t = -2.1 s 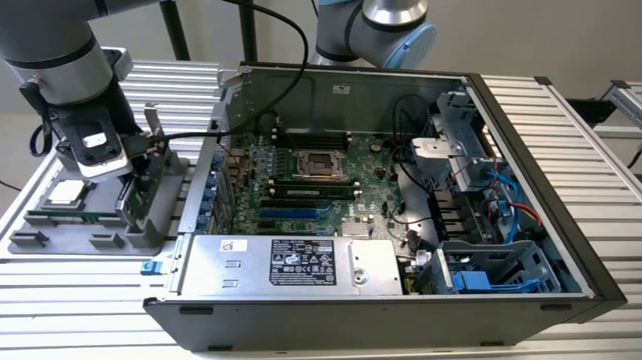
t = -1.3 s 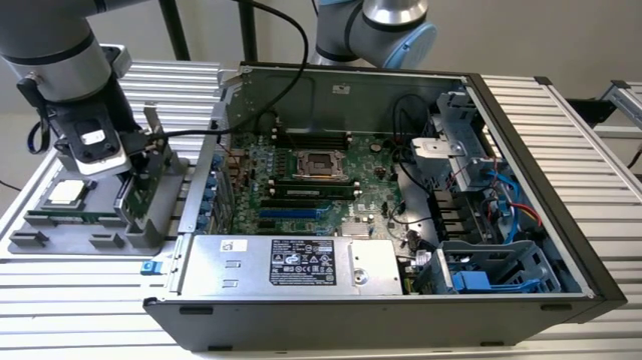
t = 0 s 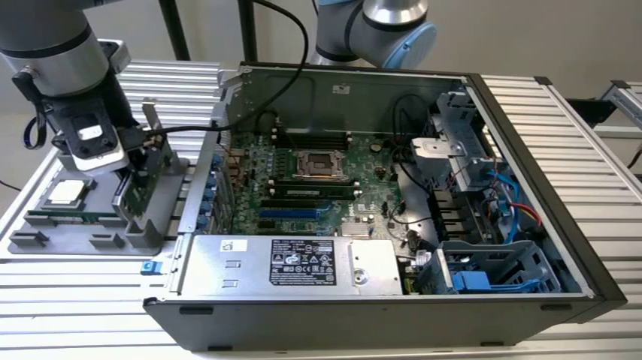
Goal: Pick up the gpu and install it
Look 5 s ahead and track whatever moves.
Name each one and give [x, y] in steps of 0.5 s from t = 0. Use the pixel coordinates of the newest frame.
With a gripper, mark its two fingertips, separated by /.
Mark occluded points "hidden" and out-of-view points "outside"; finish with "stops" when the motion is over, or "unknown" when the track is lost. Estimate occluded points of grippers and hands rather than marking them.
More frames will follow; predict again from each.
green graphics card: [140, 173] [140, 171] [139, 169] [138, 168] [137, 167] [137, 166] [137, 165] stops

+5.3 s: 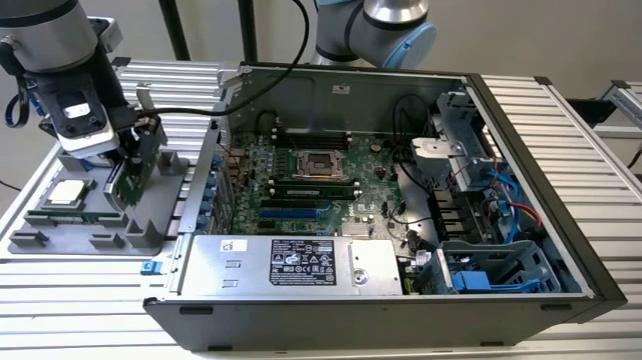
green graphics card: [134, 160] [134, 158] [133, 156] [132, 155] [131, 153] [131, 151] [130, 149] [130, 148] [129, 146] stops
gripper: [129, 172]/[129, 172] [128, 171]/[128, 171] [128, 169]/[128, 169] [127, 167]/[127, 167] [126, 166]/[126, 166] [125, 164]/[125, 164] [124, 163]/[124, 163] [123, 161]/[123, 161] [123, 160]/[123, 160] stops

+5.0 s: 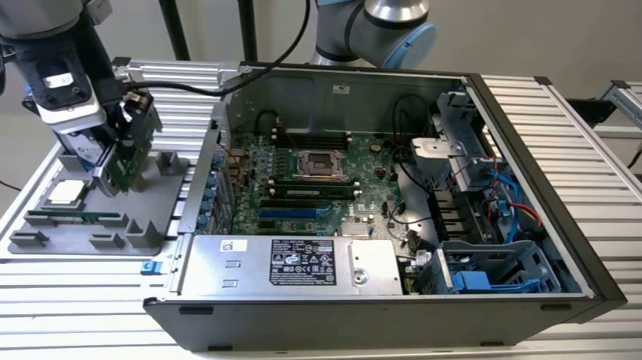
green graphics card: [127, 143] [127, 141] [126, 139] [124, 137] [124, 135] [123, 132] [122, 130] [121, 128] [120, 126] stops
gripper: [121, 156]/[121, 156] [120, 155]/[120, 155] [119, 153]/[119, 153] [118, 151]/[118, 151] [117, 149]/[117, 149] [116, 147]/[116, 147] [115, 145]/[115, 145] [114, 143]/[114, 143] [113, 141]/[113, 141] stops

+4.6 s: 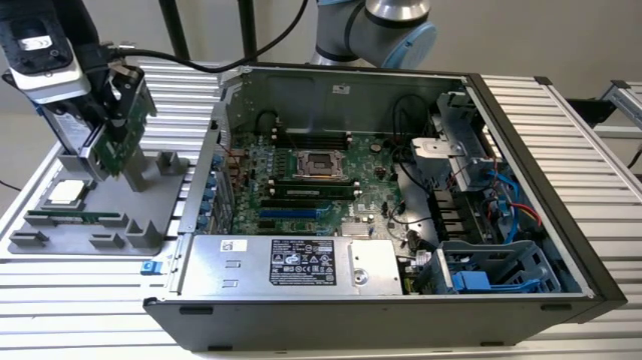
green graphics card: [118, 123] [118, 122] [118, 121] [117, 120] [116, 118] [116, 115] [114, 113] [113, 112] [112, 109] [110, 107] [109, 104]
gripper: [111, 138]/[111, 138] [111, 137]/[111, 137] [111, 137]/[111, 137] [110, 136]/[110, 136] [109, 134]/[109, 134] [108, 131]/[108, 131] [107, 129]/[107, 129] [105, 126]/[105, 126] [104, 123]/[104, 123] [103, 121]/[103, 121] [101, 118]/[101, 118]

